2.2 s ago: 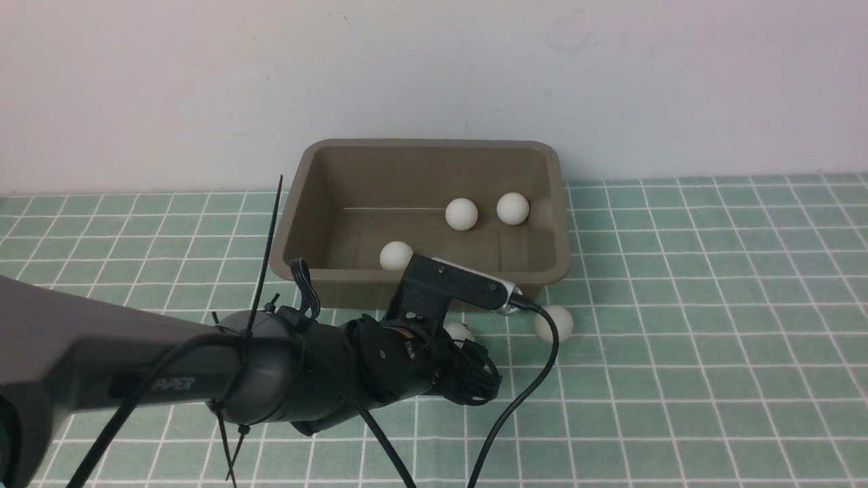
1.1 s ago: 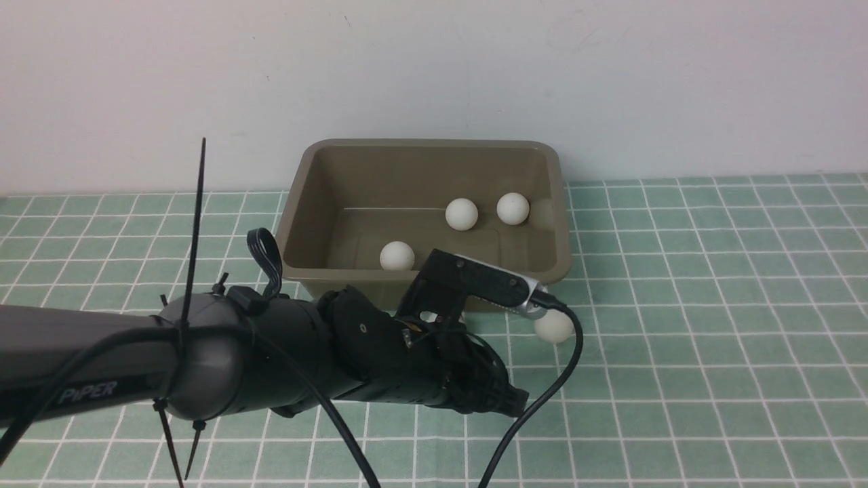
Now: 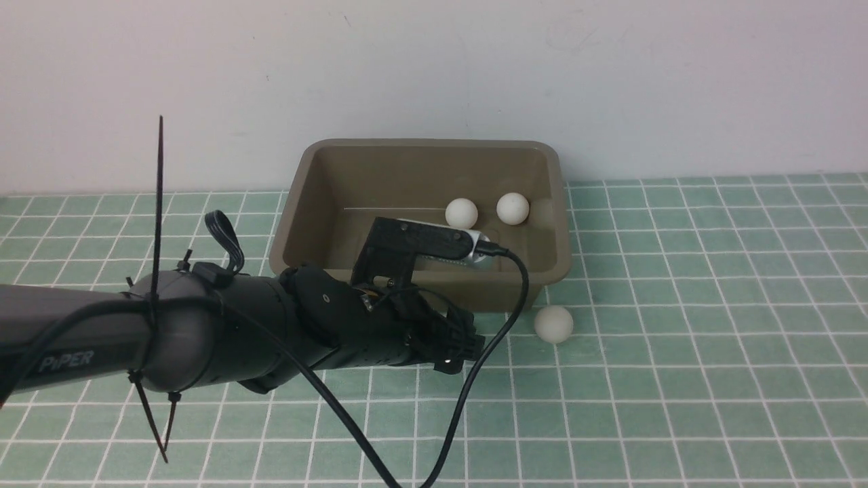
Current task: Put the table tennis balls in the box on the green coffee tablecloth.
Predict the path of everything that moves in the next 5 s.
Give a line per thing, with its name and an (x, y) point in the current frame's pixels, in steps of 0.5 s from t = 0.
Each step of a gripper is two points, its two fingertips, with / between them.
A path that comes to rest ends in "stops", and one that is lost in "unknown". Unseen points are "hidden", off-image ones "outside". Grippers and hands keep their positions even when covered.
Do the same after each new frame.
white table tennis ball: hidden (456, 329) (456, 329) (462, 305) (473, 264) (452, 211) hidden hidden (349, 206) stops
white table tennis ball: hidden (396, 258) (396, 258) hidden hidden hidden hidden (455, 263) (471, 252) (479, 240) (470, 239)
robot's left gripper: (424, 320)/(477, 333) (430, 332)/(480, 347) (437, 333)/(471, 343) (482, 359)/(511, 374) (438, 216)/(468, 236) (370, 188)/(403, 206) (417, 186)/(462, 206) (376, 219)/(409, 251) (262, 211)/(303, 240) (271, 212)/(313, 240) (272, 212)/(314, 240)
robot's right gripper: outside outside outside outside outside outside outside outside (725, 313)/(760, 290) (624, 282)/(656, 265) (571, 309)/(600, 292)

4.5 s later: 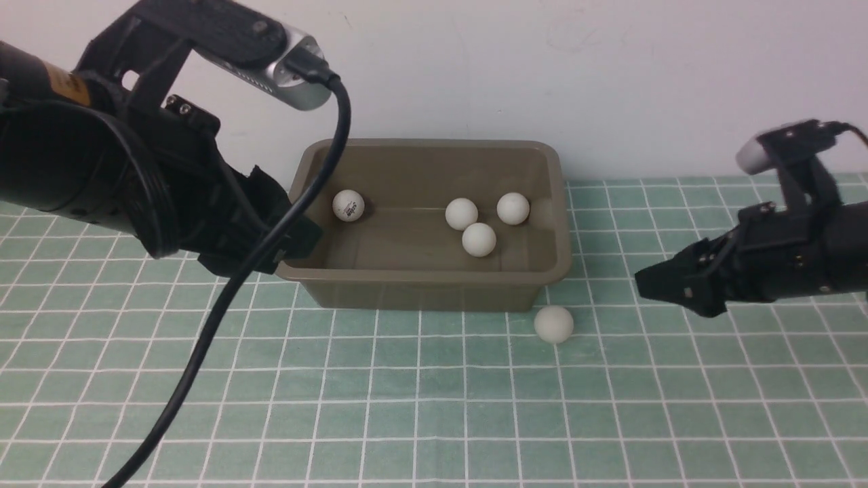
white table tennis ball: (553, 324) (553, 324) (553, 324) (553, 324) (610, 277) (585, 222) (495, 207) (490, 241) (479, 236) (474, 238) (470, 243)
white table tennis ball: (479, 240) (470, 239) (462, 243) (454, 248) (454, 248) (454, 248) (454, 248) (453, 248) (451, 249) (445, 254) (438, 260)
robot's left gripper: (271, 212)/(313, 240) (272, 212)/(314, 240) (274, 212)/(316, 240) (279, 213)/(321, 240) (286, 214)/(329, 240) (296, 209)/(338, 235) (298, 200)/(340, 226) (301, 201)/(343, 226) (302, 199)/(344, 224) (303, 187)/(345, 211) (303, 187)/(346, 212)
robot's right gripper: (624, 282)/(656, 265) (571, 309)/(600, 292) (548, 327)/(576, 307) (546, 337)/(574, 317) (549, 320)/(571, 306) (597, 224)/(620, 211) (485, 184)/(510, 169) (632, 63)/(676, 36) outside outside outside

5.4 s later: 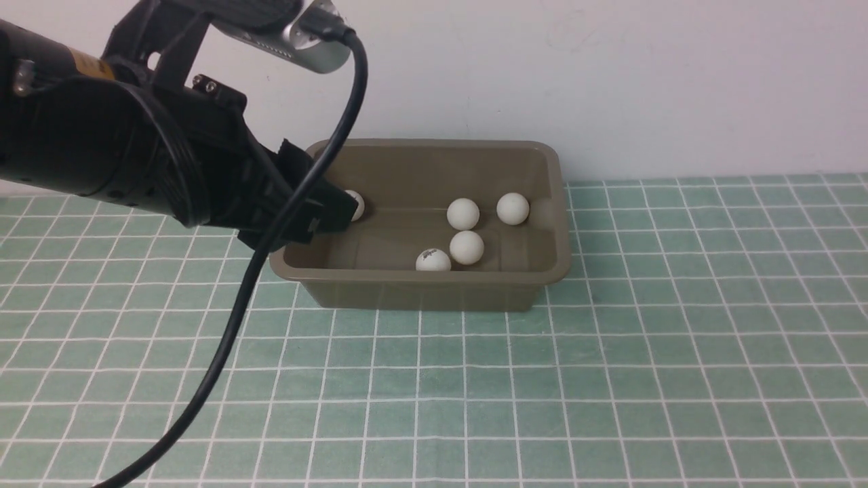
robot's left gripper: (308, 189)/(351, 213) (309, 195)/(352, 219) (309, 201)/(351, 225) (316, 200)/(357, 225) (321, 206)/(362, 231) (343, 205)/(384, 226) (355, 214)/(397, 234) (365, 224)/(405, 245) (389, 70)/(435, 81) (370, 89)/(415, 105) (124, 260)/(173, 269)

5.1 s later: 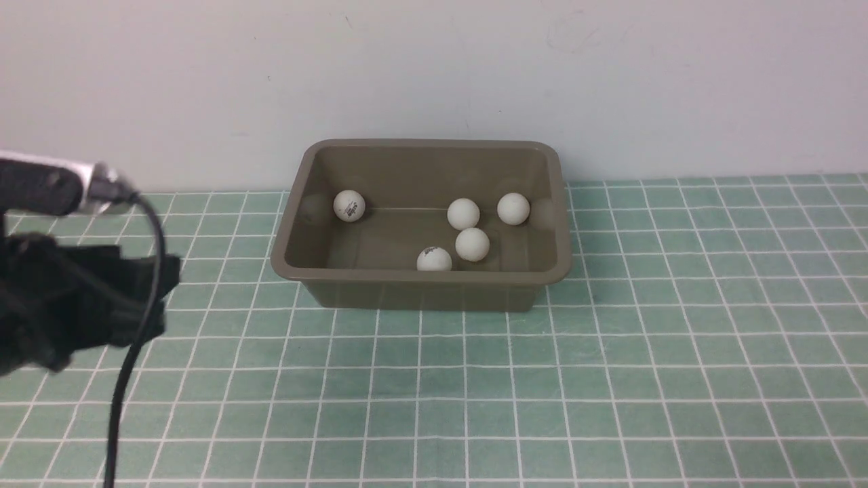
robot's left gripper: (74, 295)/(129, 305) (47, 342)/(108, 357) outside outside outside stops
robot's right gripper: outside outside outside outside outside outside outside outside (865, 478)/outside stops

